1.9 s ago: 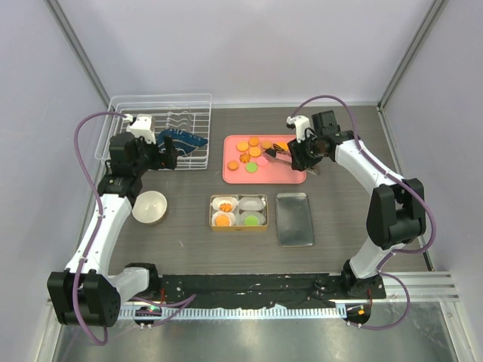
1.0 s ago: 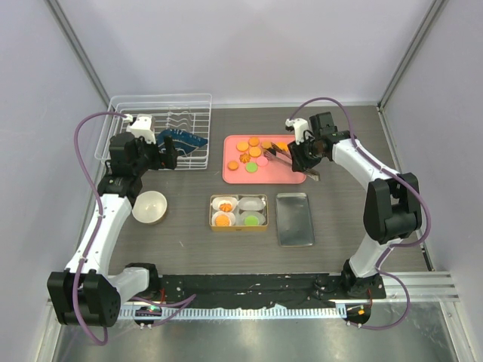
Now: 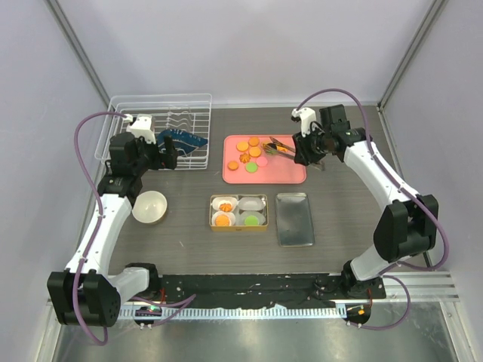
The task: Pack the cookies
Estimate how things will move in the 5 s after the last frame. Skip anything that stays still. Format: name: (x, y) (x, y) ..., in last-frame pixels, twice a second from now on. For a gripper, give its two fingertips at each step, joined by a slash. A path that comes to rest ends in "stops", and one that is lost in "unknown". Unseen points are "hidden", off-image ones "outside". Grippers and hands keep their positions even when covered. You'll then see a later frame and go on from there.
metal tongs: (292, 153) (286, 174) (280, 195) (279, 201) stops
round black cookie: (272, 146) (263, 169) (253, 191) (250, 198) (250, 198) (250, 198) (250, 199) (250, 199) (250, 200) (250, 201) (250, 204)
robot's right gripper: (296, 161)/(302, 156) (286, 181)/(291, 175) (285, 204)/(290, 198) (285, 209)/(289, 202) (285, 208)/(289, 201) (284, 208)/(289, 201) (284, 210)/(289, 201) stops

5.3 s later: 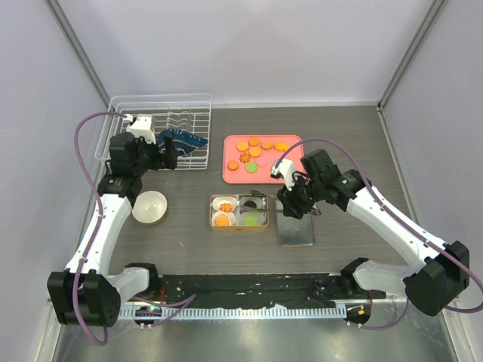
metal tongs: (281, 204) (284, 194) (296, 167) (320, 156) (337, 158) (333, 160) stops
robot's right gripper: (285, 213)/(291, 202) (285, 204)/(292, 193) (291, 178)/(301, 168) (326, 155)/(339, 152) (331, 160)/(343, 159) (331, 167)/(342, 167) (328, 169)/(345, 168) (328, 169)/(345, 168) (332, 141)/(359, 138) (308, 175)/(331, 165) (307, 199)/(323, 191)

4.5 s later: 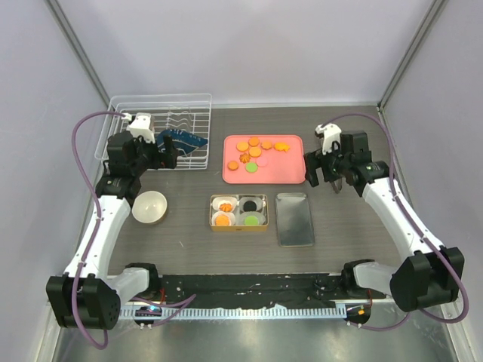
yellow tin lid with silver inside: (294, 219) (294, 219) (294, 219) (298, 222) (298, 203) (292, 183) (284, 186) (282, 185) (281, 188) (279, 186) (272, 179)
robot's left gripper: (150, 148)/(177, 150) (153, 148)/(179, 151) (153, 148)/(180, 152) (153, 148)/(180, 152) (163, 149)/(187, 154) (225, 152)/(242, 170) (249, 148)/(264, 170) (255, 156)/(266, 176) (264, 168)/(269, 180) (266, 173)/(267, 177) (260, 168)/(261, 170)
robot's right gripper: (307, 176)/(331, 166) (307, 200)/(323, 193) (306, 210)/(318, 204) (309, 207)/(311, 206) (309, 197)/(309, 197) (299, 158)/(299, 158) (288, 163)/(288, 163) (288, 160)/(288, 160) (288, 163)/(288, 163) (288, 164)/(288, 164) (285, 167)/(296, 158)

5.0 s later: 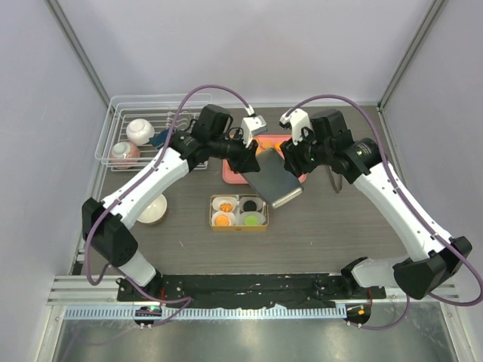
yellow tin lid with silver inside: (272, 178) (260, 150) (252, 143) (263, 148) (266, 156) (268, 170) (269, 178) (269, 176) (266, 176) (262, 178) (264, 174)
robot's left gripper: (259, 166)/(260, 169) (243, 140)/(245, 144) (239, 140)/(241, 144) (255, 139)/(256, 145) (256, 157)/(256, 161) (258, 178)/(258, 181) (259, 185)/(259, 187) (259, 184)/(259, 185) (257, 181)/(256, 183) (253, 182)/(252, 185) (247, 183)/(245, 188)
robot's right gripper: (286, 167)/(297, 157) (309, 145)/(322, 140) (311, 142)/(318, 142) (308, 140)/(313, 141) (311, 144)/(313, 144) (304, 146)/(306, 146) (295, 150)/(296, 151) (284, 157)/(285, 157) (277, 164)/(278, 164) (279, 162)/(279, 162) (286, 155)/(286, 155)

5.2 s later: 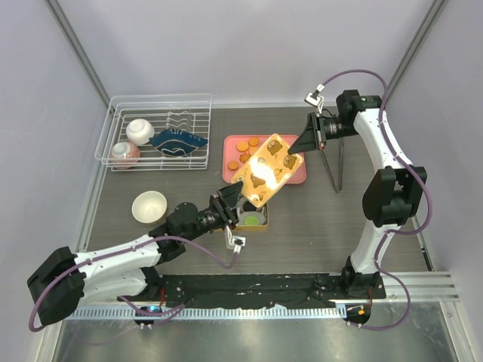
yellow tin lid with silver inside: (267, 170) (289, 166) (290, 153) (289, 139) (285, 135) (285, 118) (277, 101) (278, 94) (272, 88) (271, 95) (270, 105)
robot's left gripper: (242, 183)/(240, 188) (232, 183)/(230, 192) (230, 176)/(229, 189) (213, 95)/(228, 115) (213, 117)/(231, 130) (232, 125)/(248, 133) (237, 117)/(253, 126) (236, 115)/(252, 125) (243, 95)/(260, 107) (239, 99)/(252, 117) (248, 105)/(255, 124)
robot's right gripper: (289, 152)/(289, 152) (290, 149)/(290, 149) (290, 146)/(290, 146) (290, 130)/(290, 130) (286, 127)/(286, 127) (287, 108)/(287, 108) (283, 89)/(283, 89) (286, 81)/(286, 81) (279, 76)/(279, 76) (278, 82)/(278, 82) (278, 91)/(278, 91)

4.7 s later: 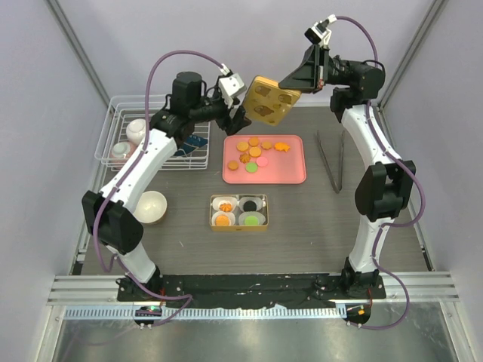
yellow tin lid with silver inside: (271, 100) (269, 107) (268, 114) (266, 122) (260, 128) (266, 124) (273, 121) (271, 126) (260, 136) (247, 146) (250, 150)
robot's left gripper: (241, 103)/(252, 122) (249, 106)/(256, 124) (258, 115)/(259, 119) (259, 124)/(260, 128) (251, 134)/(252, 138) (262, 128)/(263, 132) (265, 126)/(266, 130) (266, 126)/(268, 130) (251, 139)/(252, 144) (239, 146)/(240, 150) (244, 149)/(244, 154)
robot's right gripper: (277, 86)/(277, 86) (277, 92)/(277, 92) (274, 95)/(274, 95) (279, 94)/(273, 97) (292, 84)/(286, 87) (302, 57)/(296, 51) (317, 44)/(316, 43) (308, 50)/(322, 49) (305, 90)/(324, 77) (298, 143)/(308, 123) (285, 155)/(292, 130)

